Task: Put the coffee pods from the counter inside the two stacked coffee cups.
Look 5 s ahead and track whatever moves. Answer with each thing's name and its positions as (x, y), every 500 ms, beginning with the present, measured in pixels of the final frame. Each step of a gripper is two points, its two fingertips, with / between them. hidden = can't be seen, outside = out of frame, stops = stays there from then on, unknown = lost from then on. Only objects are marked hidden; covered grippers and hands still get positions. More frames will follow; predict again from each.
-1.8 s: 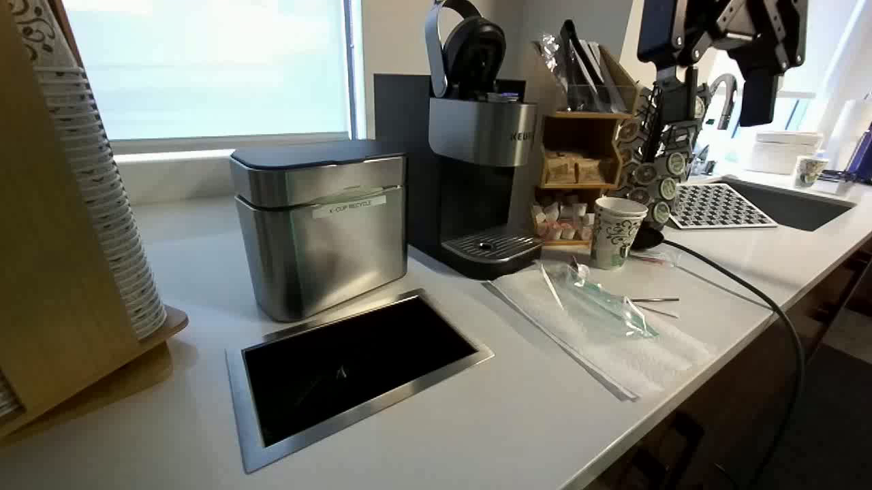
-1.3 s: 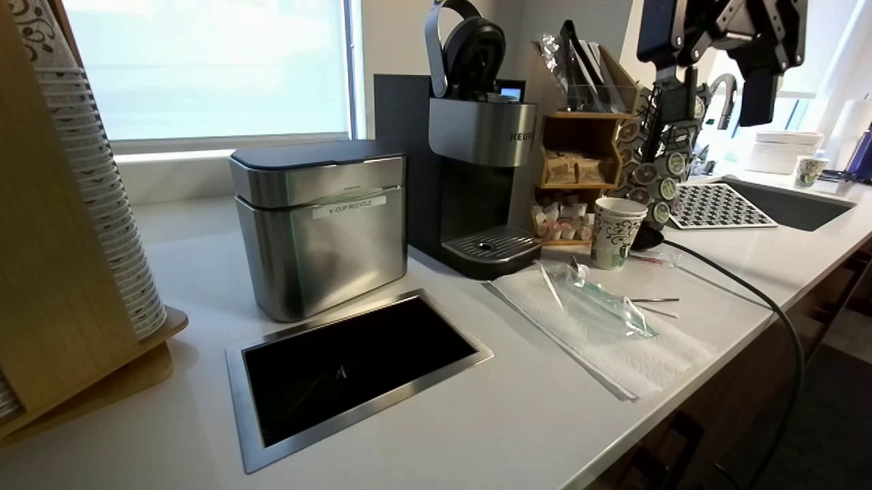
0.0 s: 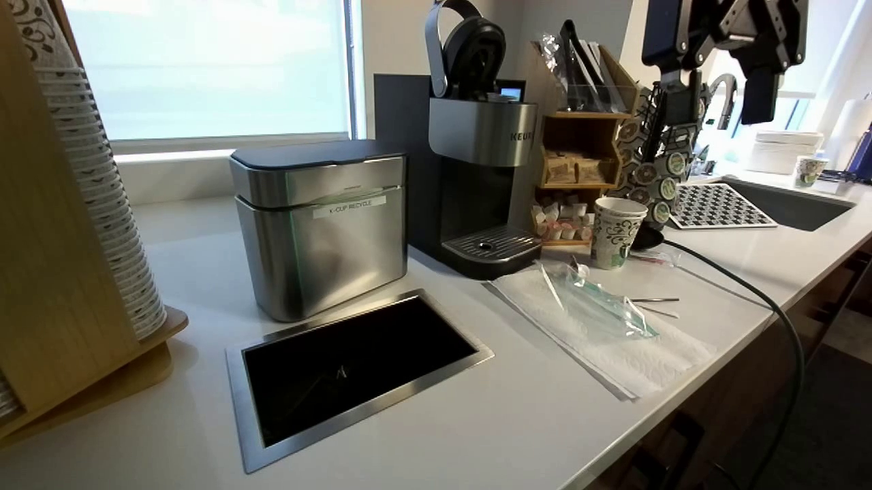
gripper: (753, 123)/(686, 127) (800, 139)/(765, 168) (801, 140)/(772, 169) (819, 136)/(806, 162) (818, 136)/(806, 158) (794, 145)/(798, 149) (783, 138)/(775, 123) (749, 137)/(733, 111) (693, 141)/(668, 106) (685, 150)/(656, 122) (665, 179)/(629, 162)

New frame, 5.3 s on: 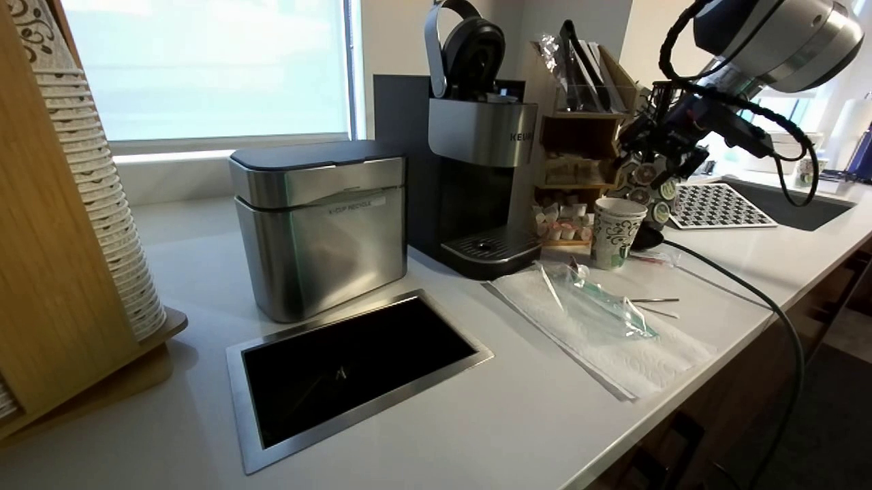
gripper: (650, 188)/(615, 170) (666, 194)/(629, 180) (672, 200)/(634, 189) (661, 210)/(624, 202) (647, 217)/(613, 213) (646, 218)/(614, 215) (639, 216)/(608, 211) (660, 221)/(631, 218) (650, 217)/(623, 218) (634, 220)/(609, 224) (625, 228)/(602, 235)

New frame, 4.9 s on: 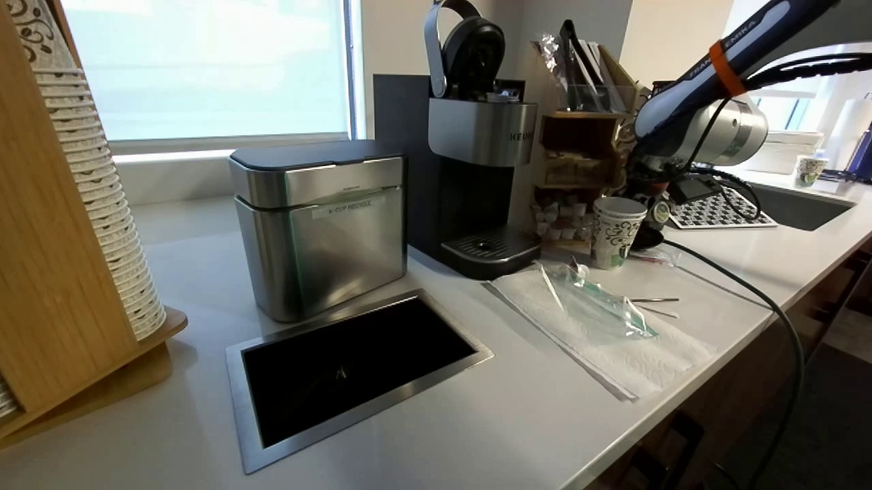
white coffee pod: hidden hidden hidden hidden hidden (661, 216) (668, 208) (663, 186) (633, 183) hidden hidden
gripper: (626, 227)/(602, 234) (621, 232)/(605, 237) (630, 234)/(613, 237) (638, 236)/(623, 239) (643, 235)/(633, 236) (659, 223)/(648, 222) (679, 211)/(668, 210) (670, 187)/(660, 187) (641, 181)/(633, 182) (646, 181)/(627, 186) (649, 193)/(630, 204)

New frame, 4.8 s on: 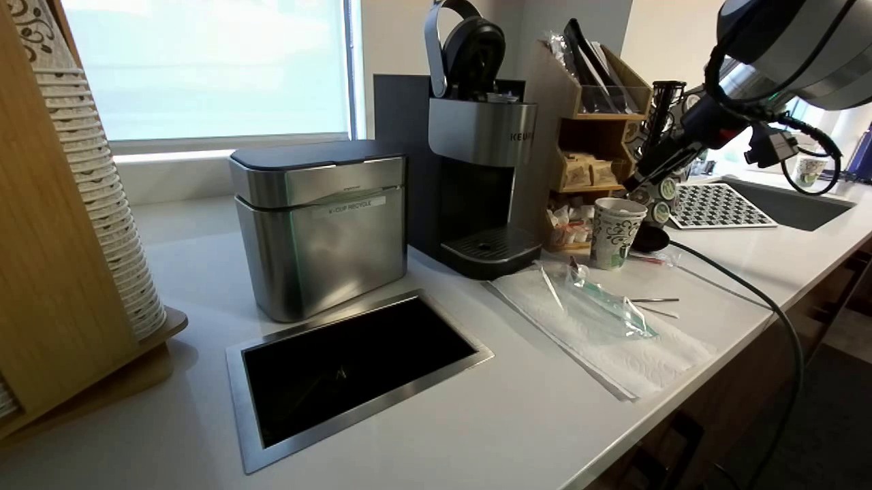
gripper: (648, 183)/(627, 191) (660, 213)/(648, 234) (682, 189)/(677, 221) (646, 205)/(654, 240) (644, 204)/(658, 237) (632, 220)/(655, 252) (608, 226)/(638, 258) (575, 232)/(605, 261) (564, 256)/(581, 276) (568, 264)/(574, 272) (592, 254)/(592, 254)

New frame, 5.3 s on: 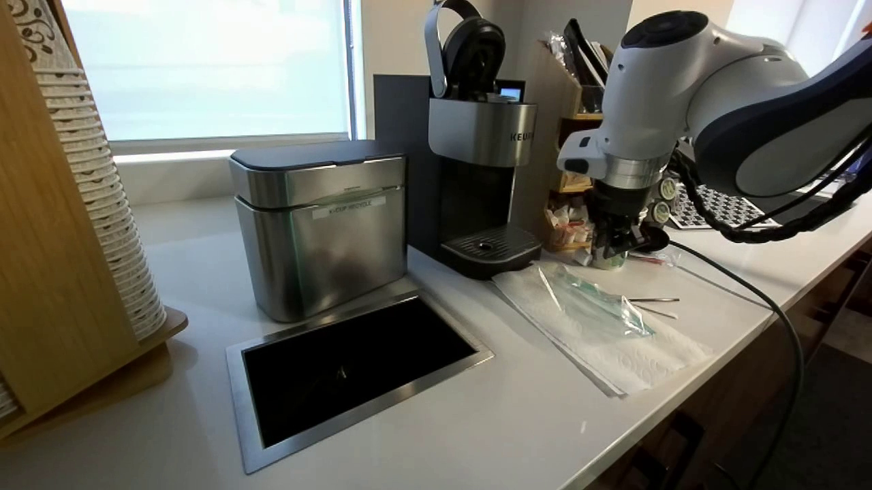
gripper: (600, 245)/(606, 254) (604, 228)/(631, 253) (585, 214)/(620, 238) (584, 219)/(622, 239) (580, 226)/(615, 249) (539, 236)/(569, 268) (547, 236)/(575, 270) (565, 226)/(582, 262) (568, 220)/(580, 255) (562, 236)/(572, 268) (564, 246)/(567, 262)

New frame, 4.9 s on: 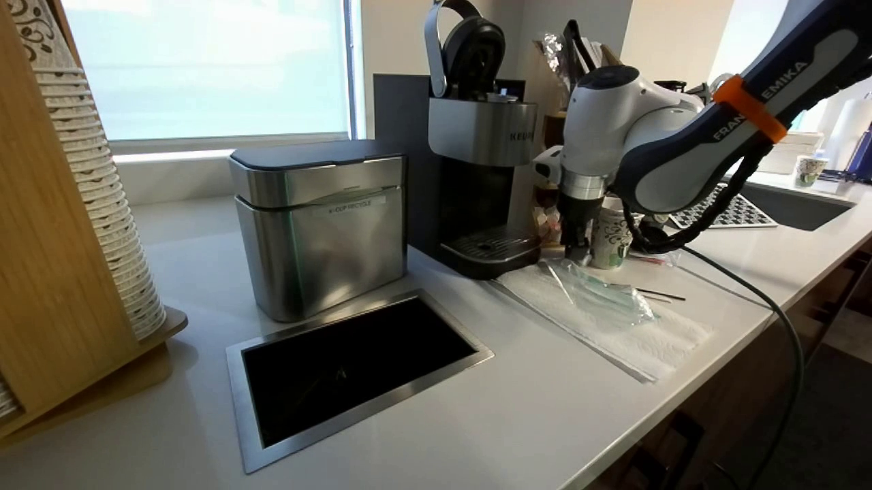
gripper: (564, 244)/(568, 262) (563, 256)/(563, 257) (562, 259)/(562, 260) (570, 240)/(571, 241) (584, 239)/(589, 259) (589, 223)/(599, 262) (579, 234)/(589, 272) (571, 227)/(566, 261) (571, 241)/(562, 266) (570, 251)/(562, 267) (571, 253)/(563, 265)

